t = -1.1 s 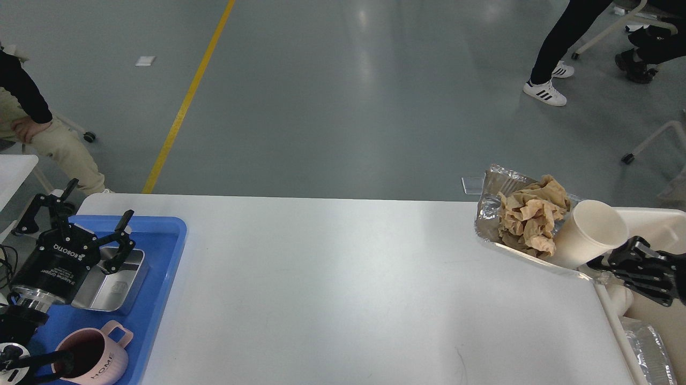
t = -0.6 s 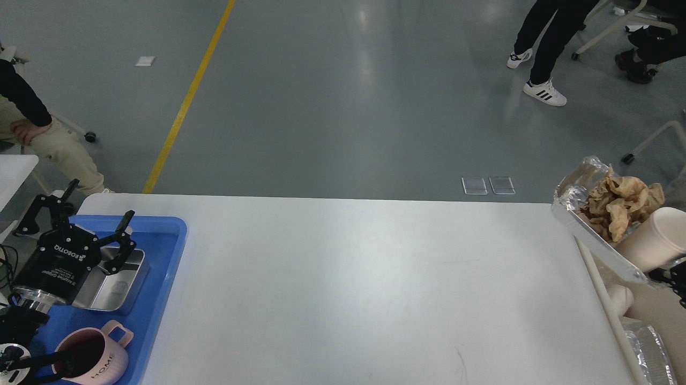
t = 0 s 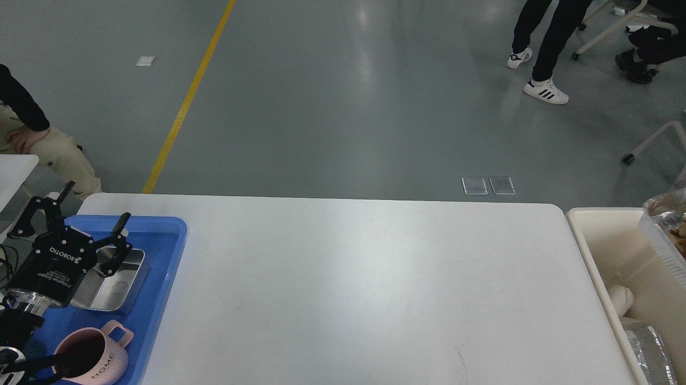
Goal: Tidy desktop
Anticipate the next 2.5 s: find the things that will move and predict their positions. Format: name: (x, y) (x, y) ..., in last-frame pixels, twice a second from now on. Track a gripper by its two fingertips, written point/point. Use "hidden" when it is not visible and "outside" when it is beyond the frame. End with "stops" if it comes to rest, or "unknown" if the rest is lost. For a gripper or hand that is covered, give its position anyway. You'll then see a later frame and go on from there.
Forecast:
aluminium foil tray: (673, 232) (675, 250) (662, 294) (644, 346) stops
crumpled brown paper: (681, 237) (682, 255) (667, 301) (647, 354) (652, 358) (652, 358)
robot's right gripper: outside outside outside outside (576, 197)/(566, 235) (476, 102)/(439, 137)

